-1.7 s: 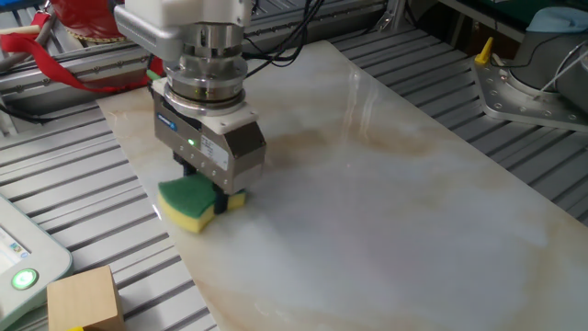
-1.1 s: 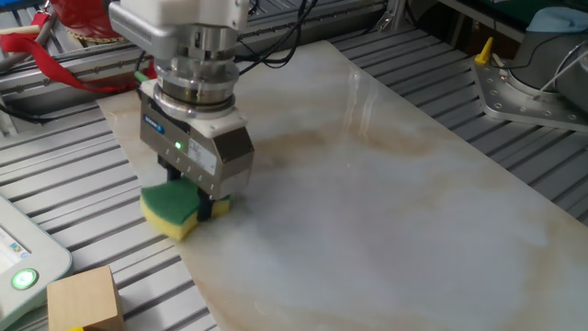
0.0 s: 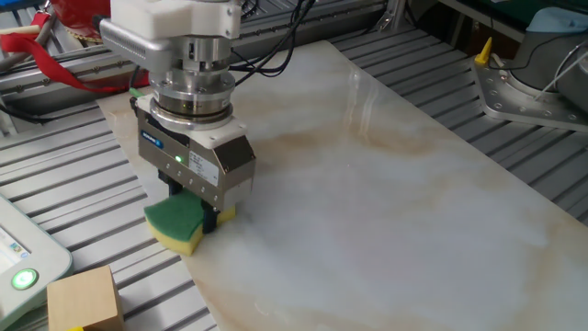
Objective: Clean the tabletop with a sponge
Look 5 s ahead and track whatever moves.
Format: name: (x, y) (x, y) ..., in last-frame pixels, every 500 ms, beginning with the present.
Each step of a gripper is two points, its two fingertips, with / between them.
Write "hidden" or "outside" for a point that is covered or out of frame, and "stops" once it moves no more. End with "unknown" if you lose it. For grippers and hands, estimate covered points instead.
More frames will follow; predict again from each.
green and yellow sponge: (188, 218) (190, 222) (191, 228) (189, 223) (188, 222) (191, 224) (194, 227) (198, 231) (201, 235) (203, 237) (206, 240)
parallel gripper: (176, 204)/(209, 231) (177, 209)/(209, 236) (178, 214)/(210, 242) (176, 210)/(207, 238) (176, 209)/(207, 237) (178, 211)/(209, 240) (181, 214)/(212, 244) (185, 218)/(217, 248) (188, 221)/(220, 252) (190, 224)/(222, 254) (192, 226)/(224, 258)

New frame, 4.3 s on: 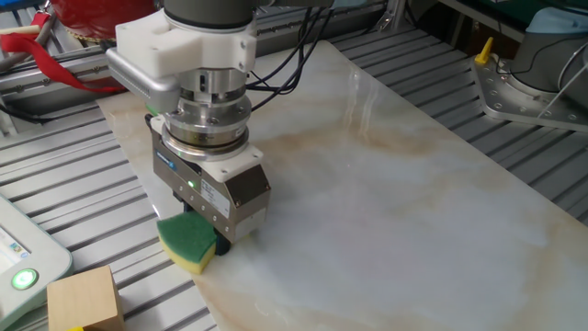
green and yellow sponge: (202, 236) (205, 239) (208, 242) (210, 243) (212, 245) (215, 247) (220, 248) (223, 249) (231, 250) (237, 253) (244, 256)
parallel gripper: (189, 222)/(221, 253) (191, 225)/(223, 257) (194, 228)/(226, 259) (196, 230)/(228, 262) (198, 231)/(230, 263) (201, 233)/(234, 265) (207, 234)/(240, 267) (210, 235)/(242, 268) (218, 236)/(251, 269) (223, 239)/(257, 272) (230, 242)/(264, 275)

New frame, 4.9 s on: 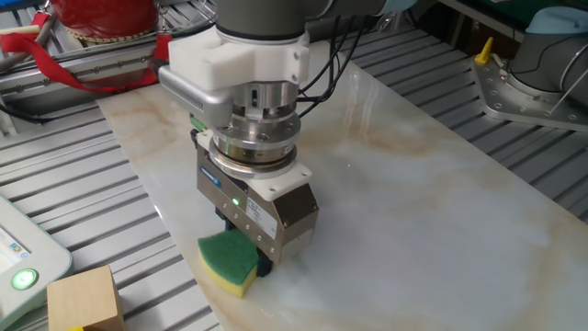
green and yellow sponge: (243, 256) (248, 259) (254, 262) (256, 261) (239, 245) (241, 244) (243, 242) (241, 242) (236, 248) (237, 253) (239, 258)
parallel gripper: (229, 242)/(263, 275) (235, 244)/(269, 277) (241, 247)/(275, 280) (242, 246)/(276, 278) (226, 231)/(259, 262) (227, 230)/(262, 261) (229, 229)/(265, 259) (227, 229)/(263, 260) (222, 234)/(257, 267) (223, 239)/(258, 271) (225, 245)/(262, 277)

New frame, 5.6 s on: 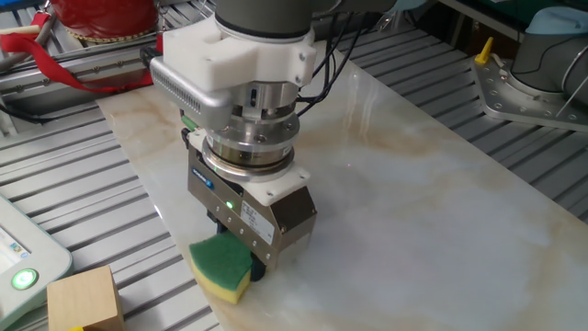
green and yellow sponge: (234, 261) (228, 265) (229, 269) (231, 277) (233, 281) (234, 285) (238, 291) (241, 296) (243, 300) (246, 305) (251, 311)
parallel gripper: (221, 246)/(256, 279) (215, 249)/(249, 283) (216, 253)/(250, 289) (218, 260)/(253, 296) (220, 265)/(255, 302) (221, 268)/(255, 306) (225, 275)/(259, 314) (228, 279)/(262, 319) (230, 283)/(264, 323) (233, 287)/(268, 328) (239, 293)/(274, 329)

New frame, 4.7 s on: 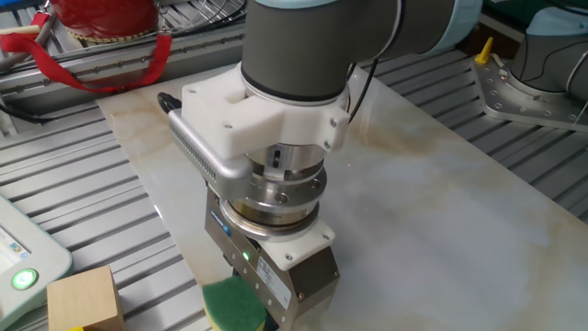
green and yellow sponge: (248, 307) (254, 313) (260, 319) (269, 323) (278, 328) (288, 329) (300, 329) hidden hidden hidden (335, 329)
parallel gripper: (235, 290)/(270, 329) (241, 295)/(277, 329) (247, 301)/(284, 329) (256, 309)/(293, 329) (266, 317)/(303, 329) (275, 324)/(313, 329) (287, 329)/(326, 329) (299, 329)/(339, 329) (307, 329)/(348, 329) (314, 329)/(355, 329) (321, 329)/(363, 329)

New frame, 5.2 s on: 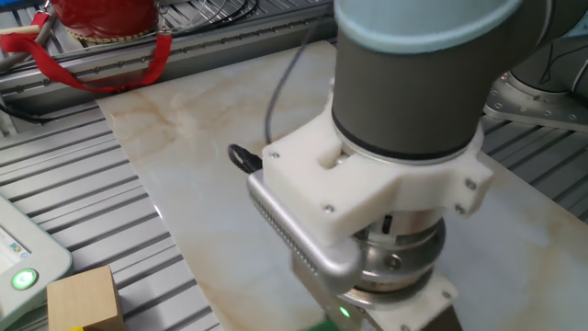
green and yellow sponge: (335, 329) (285, 329) (271, 329) hidden hidden hidden hidden (277, 329) (277, 329) (255, 318) (242, 287)
parallel gripper: (323, 329)/(366, 329) (267, 325)/(317, 329) (248, 329)/(303, 329) (249, 329)/(306, 329) (249, 329)/(308, 329) (249, 329)/(308, 329) (248, 329)/(308, 329) (248, 329)/(308, 329) (250, 322)/(309, 329) (232, 306)/(288, 327) (223, 275)/(275, 303)

